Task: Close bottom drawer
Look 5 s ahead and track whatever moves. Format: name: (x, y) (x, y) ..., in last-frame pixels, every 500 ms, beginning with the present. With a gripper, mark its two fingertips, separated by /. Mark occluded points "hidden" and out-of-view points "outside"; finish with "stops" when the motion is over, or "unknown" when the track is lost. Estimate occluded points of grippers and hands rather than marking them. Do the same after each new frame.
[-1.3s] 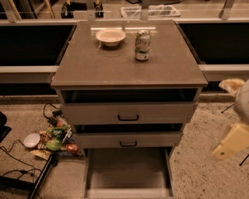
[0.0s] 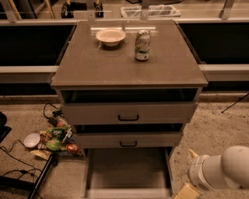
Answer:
gray drawer with black handle: (128, 176) (128, 176) (128, 176) (128, 176) (128, 176) (128, 176) (128, 176) (128, 176) (128, 176) (128, 171) (128, 166)
robot gripper with tan fingers: (189, 150)/(190, 153) (183, 161)/(183, 164) (176, 173)/(177, 175) (168, 187)/(169, 189) outside outside outside outside outside outside (137, 195)/(137, 197)

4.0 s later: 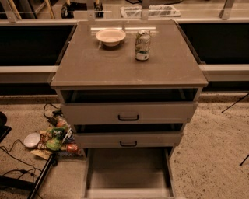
gray drawer with black handle: (128, 176) (128, 171) (128, 166) (128, 158) (128, 154) (127, 150) (127, 145) (127, 142) stops
robot gripper with tan fingers: outside outside (137, 195)/(137, 197) (137, 187)/(138, 189) (137, 180)/(137, 183) (138, 173)/(139, 176) (140, 166)/(141, 168) (143, 160)/(143, 163) (144, 160)/(144, 162) (146, 167)/(147, 171) (157, 174)/(158, 177)

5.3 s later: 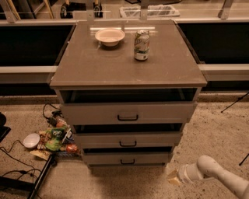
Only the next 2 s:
robot gripper with tan fingers: (167, 177)/(168, 180) (176, 171)/(177, 174) (179, 164)/(181, 169) (184, 168)/(185, 172) (185, 168)/(186, 172)

